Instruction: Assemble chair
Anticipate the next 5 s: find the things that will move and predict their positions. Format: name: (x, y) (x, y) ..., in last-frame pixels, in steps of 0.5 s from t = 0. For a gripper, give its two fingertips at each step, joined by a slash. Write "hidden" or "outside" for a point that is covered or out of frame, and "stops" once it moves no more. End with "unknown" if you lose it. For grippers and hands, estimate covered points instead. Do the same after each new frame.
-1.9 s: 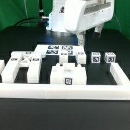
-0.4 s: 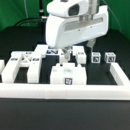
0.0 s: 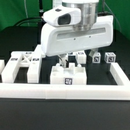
white chair seat: (68, 75) (68, 75) (68, 75) (68, 75) (66, 75) (70, 76) (87, 77) (97, 79) (96, 79) stops
gripper: (68, 67)/(87, 62) (69, 65)/(92, 64) (71, 74)/(93, 74) (71, 78)/(93, 78) (81, 78)/(83, 78) (82, 78)/(83, 78) (101, 80)/(102, 80) (111, 81)/(112, 81) (109, 78)/(111, 78) (93, 59)/(115, 57) (79, 54)/(100, 53)

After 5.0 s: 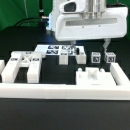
gripper: (79, 54)/(100, 53) (75, 56)/(95, 55) (74, 57)/(93, 56) (72, 56)/(91, 54) (73, 55)/(91, 54) (71, 55)/(89, 53) (71, 55)/(89, 53) (71, 54)/(90, 52) (73, 58)/(91, 55) (71, 59)/(89, 57) (74, 59)/(85, 58)

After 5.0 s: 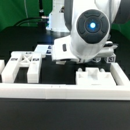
white chair leg: (80, 56) (82, 52) (81, 48) (81, 43) (83, 38) (85, 37) (90, 42) (98, 49) (104, 55) (107, 59) (110, 64)
gripper: (74, 59)/(85, 58) (77, 54)/(85, 54) (78, 48)/(86, 47) (76, 45)/(84, 44) (77, 42)/(86, 40) (81, 34)/(92, 33) (85, 37)/(95, 36) (83, 40)/(94, 40) (98, 47)/(109, 47) (99, 49)/(110, 48) (106, 57)/(116, 57)

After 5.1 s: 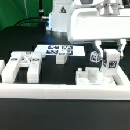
white chair leg: (110, 65) (111, 65) (111, 66) (112, 67) (111, 68) (111, 69) stops
gripper: (106, 59)/(116, 58) (107, 59)/(117, 59) (108, 58)/(118, 58) (107, 60)/(118, 59) (107, 62)/(117, 61) (100, 62)/(123, 61) (96, 53)/(121, 52) (95, 47)/(120, 45) (98, 52)/(122, 49) (99, 55)/(123, 50) (100, 61)/(123, 57)

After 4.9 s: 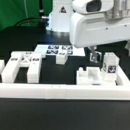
white chair seat: (96, 78) (96, 78) (96, 78) (97, 78) (100, 78) (102, 78) stops
white chair leg: (111, 69) (110, 69) (109, 69) (109, 69) (112, 69) (116, 69) (117, 69) stops
gripper: (99, 61)/(123, 56) (99, 64)/(119, 60) (104, 63)/(114, 61) (103, 63)/(115, 62) (107, 62)/(118, 64) (112, 61)/(120, 64) (108, 59)/(129, 64) (106, 61)/outside (109, 64)/outside (108, 67)/outside (113, 67)/(123, 65)

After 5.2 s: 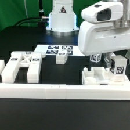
gripper: (113, 67)/(123, 65) (112, 66)/(123, 66) (112, 66)/(123, 67) (113, 65)/(122, 68) (116, 65)/(122, 68) (110, 64)/(129, 70) (107, 64)/outside (107, 66)/outside (106, 67)/(129, 65) (112, 67)/(123, 66) (112, 66)/(124, 67)

